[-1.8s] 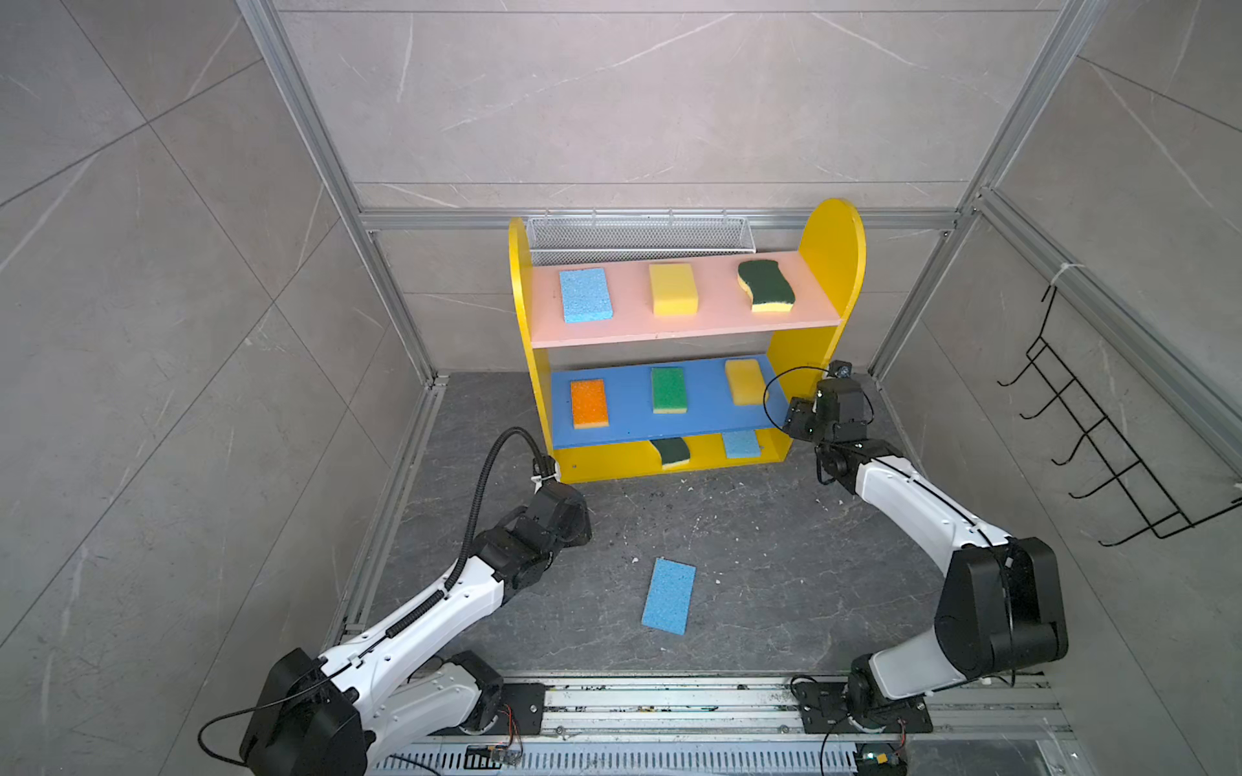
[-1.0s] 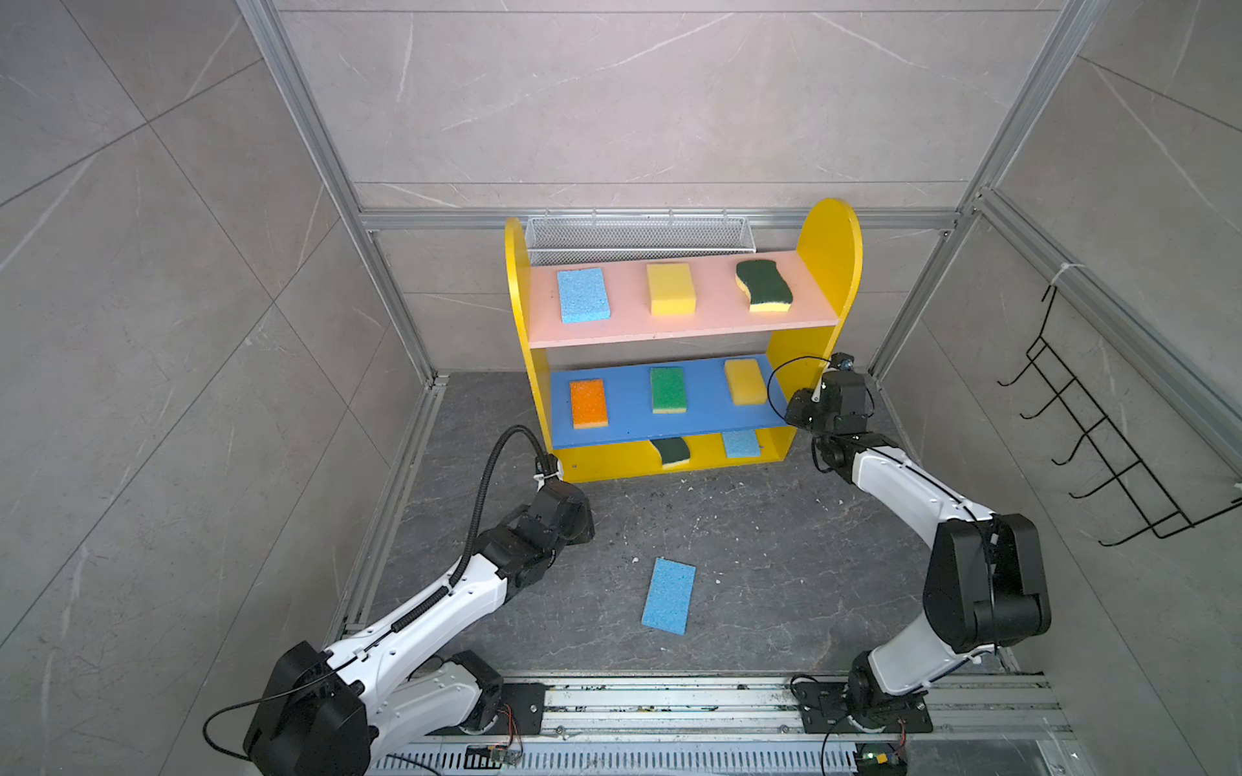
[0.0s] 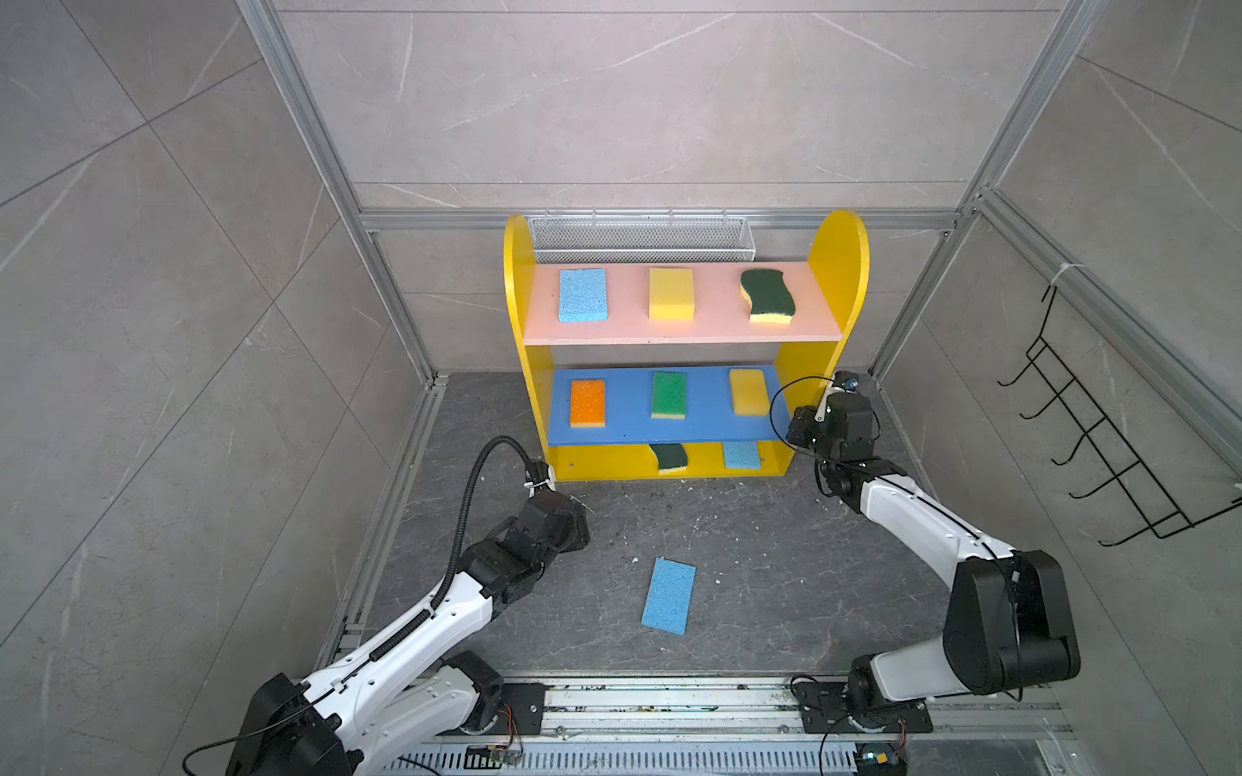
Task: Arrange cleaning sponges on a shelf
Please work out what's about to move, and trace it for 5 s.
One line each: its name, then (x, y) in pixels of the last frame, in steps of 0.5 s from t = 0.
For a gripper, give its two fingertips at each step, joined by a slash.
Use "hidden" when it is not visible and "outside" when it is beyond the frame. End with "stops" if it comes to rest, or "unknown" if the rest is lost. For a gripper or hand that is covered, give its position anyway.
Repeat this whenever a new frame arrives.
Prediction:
robot's right gripper: (799, 410)/(810, 414) (800, 416)/(836, 423) (803, 440)/(839, 447) (748, 516)/(766, 520) (704, 510)/(707, 511) (679, 499)/(680, 499) (669, 486)/(670, 487) (666, 478)/(667, 479) (665, 473)/(665, 474) (661, 469)/(661, 470) (655, 467)/(656, 468)

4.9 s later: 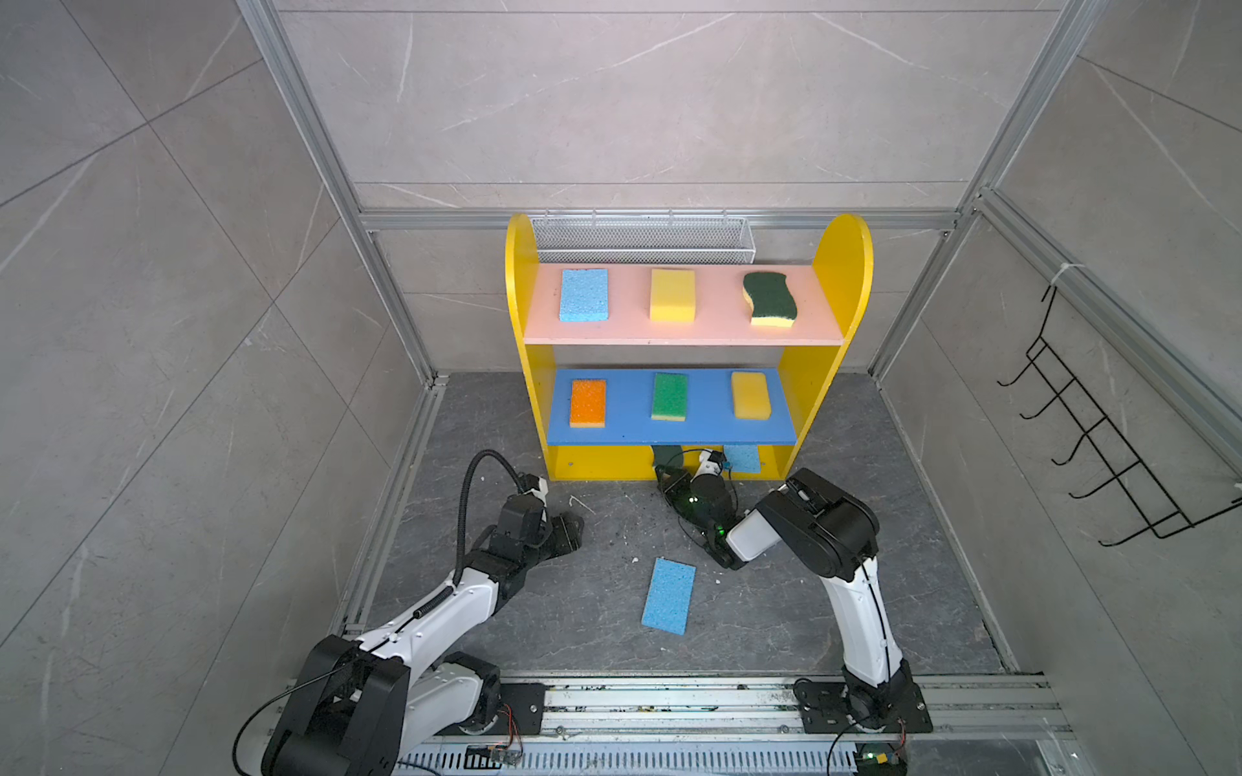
robot's right gripper: (657, 468)/(657, 469) (654, 472)/(655, 473) (687, 485)/(688, 486) (748, 486)/(749, 488) (754, 505)/(754, 506) (751, 487)/(752, 488) (747, 481)/(748, 482) stops

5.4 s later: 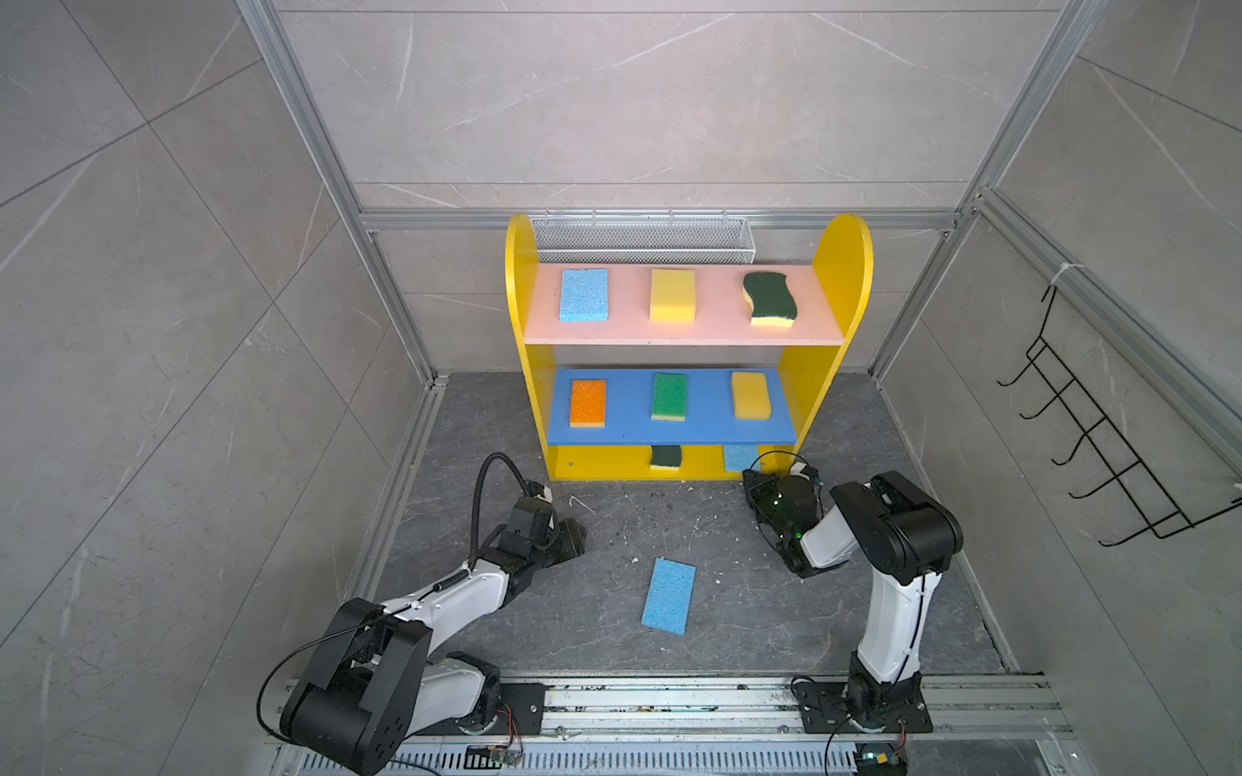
robot's left gripper: (561, 541)/(586, 533) (562, 542)/(586, 534) (563, 541)/(587, 533) (563, 541)/(587, 533) (564, 541)/(588, 533) (564, 542)/(590, 534) (569, 547)/(604, 546) (626, 591)/(670, 601) (645, 604)/(693, 613) (642, 611)/(694, 620) (645, 616)/(689, 624)
robot's right gripper: (745, 472)/(746, 473) (744, 469)/(745, 471) (743, 469)/(744, 471) (744, 468)/(744, 470) (744, 468)/(744, 469) (730, 477)/(730, 478) (731, 482)/(744, 491) (753, 500)/(785, 512) (776, 511)/(818, 527) (785, 516)/(830, 534) (786, 516)/(831, 534)

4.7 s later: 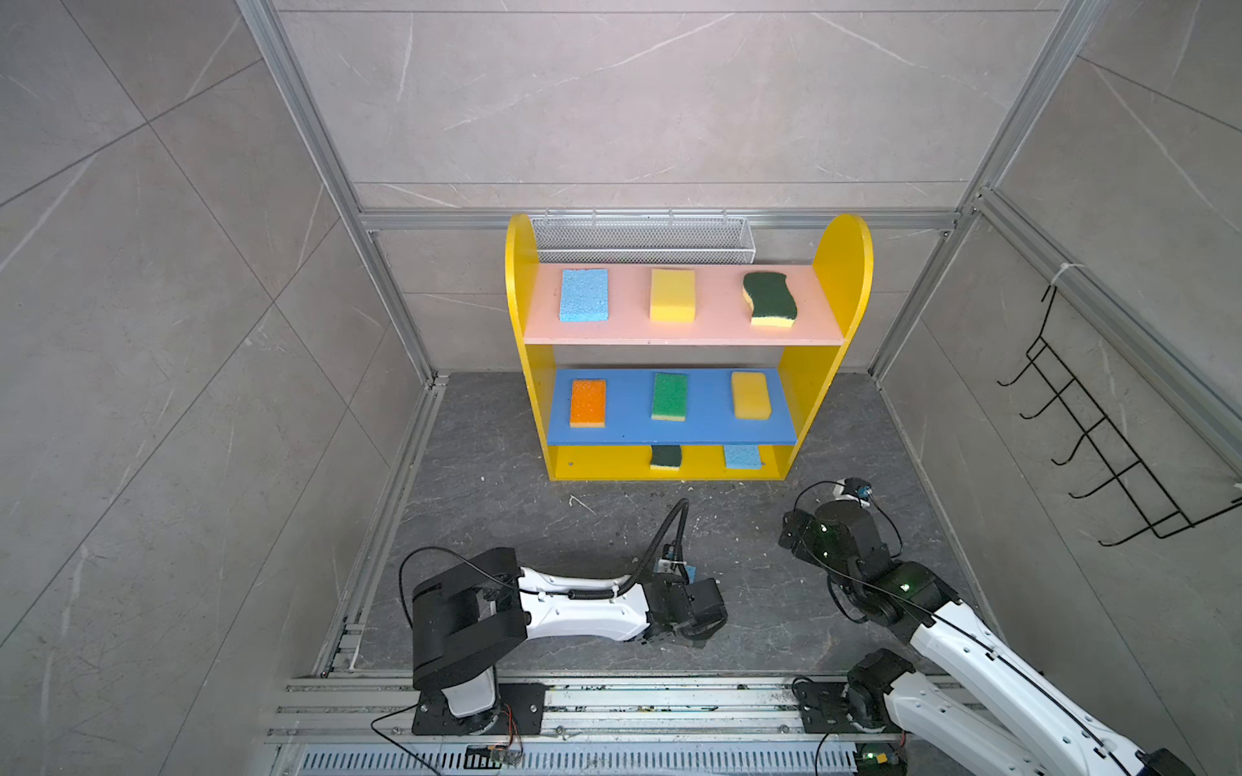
blue sponge: (671, 596) (646, 572) (621, 549) (593, 503) (584, 470) hidden hidden hidden hidden hidden hidden
robot's left gripper: (642, 613)/(693, 622) (646, 617)/(686, 624) (605, 577)/(642, 575) (570, 533)/(605, 530) (564, 499)/(597, 498) (572, 478)/(603, 477) (576, 459)/(607, 457) (570, 457)/(606, 455) (565, 461)/(602, 458) (570, 498)/(591, 497) (596, 499)/(604, 496)

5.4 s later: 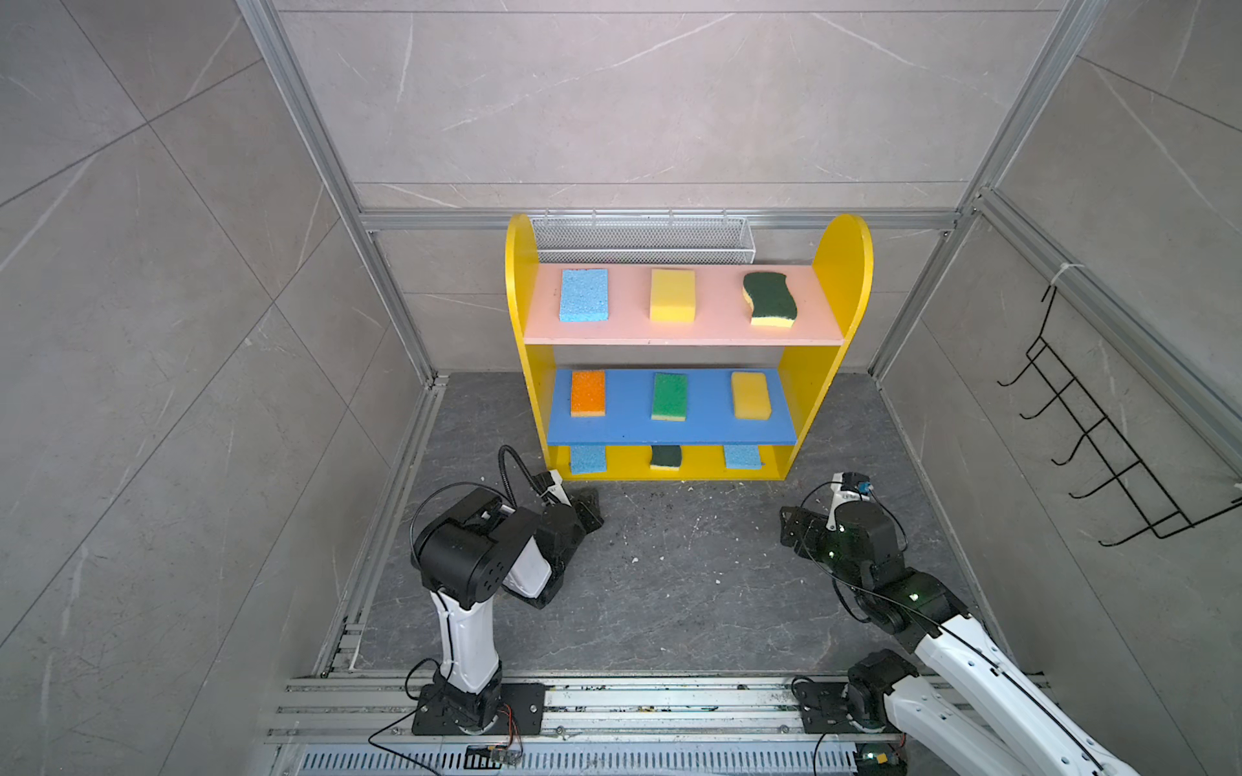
robot's left gripper: (592, 495)/(598, 492) (588, 478)/(594, 474) (586, 473)/(593, 468) (587, 468)/(593, 462) (588, 477)/(595, 471) (583, 497)/(593, 490) (568, 504)/(583, 500) (555, 508)/(575, 506) (535, 515)/(568, 511) (483, 508)/(530, 492) (421, 517)/(461, 485)
robot's right gripper: (782, 510)/(823, 522) (778, 512)/(820, 522) (775, 512)/(816, 522) (772, 513)/(812, 523) (772, 513)/(812, 523) (775, 518)/(815, 529) (783, 517)/(823, 528) (770, 519)/(804, 531) (745, 526)/(775, 536) (751, 508)/(787, 520) (790, 488)/(830, 505)

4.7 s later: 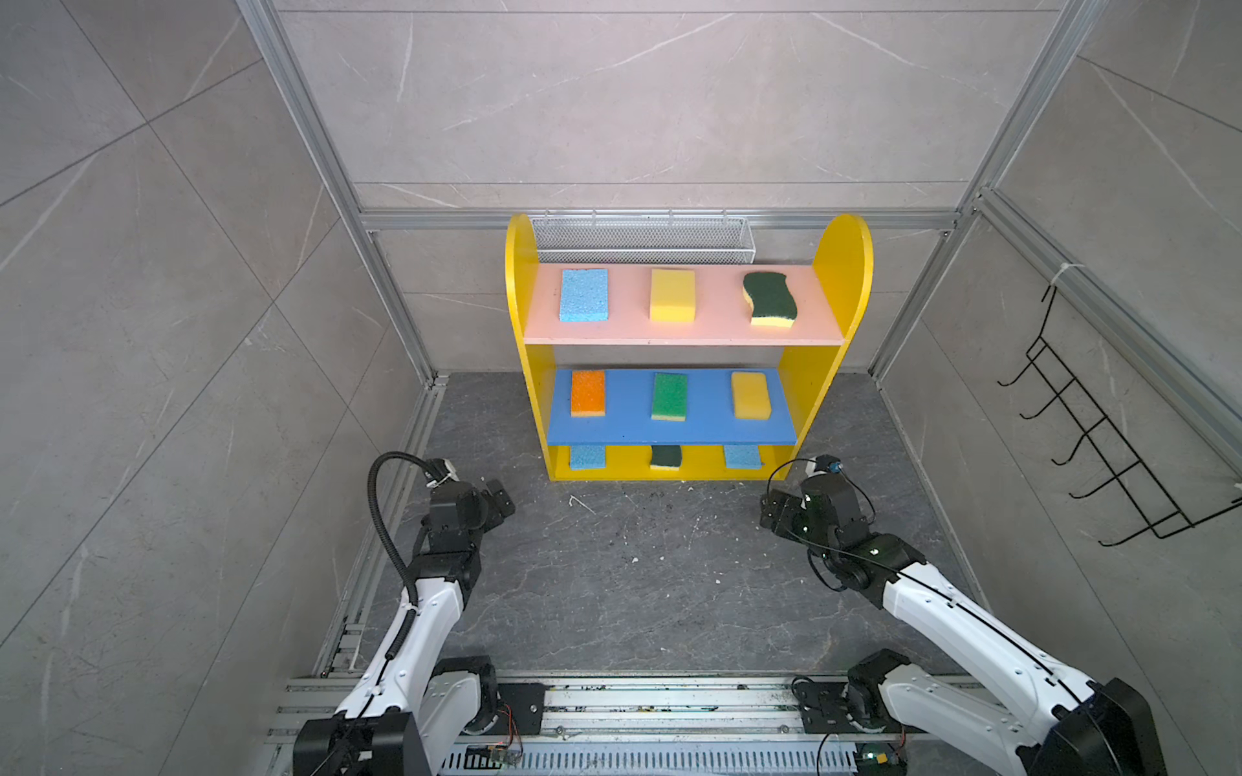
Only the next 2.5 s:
robot's left gripper: (453, 509)/(498, 485) (417, 527)/(456, 494) (417, 520)/(458, 490) (435, 498)/(477, 478) (473, 491)/(518, 485) (470, 488)/(515, 482)
robot's right gripper: (762, 499)/(801, 512) (809, 481)/(848, 501) (829, 469)/(865, 489) (821, 473)/(858, 487) (786, 479)/(831, 482) (782, 480)/(827, 481)

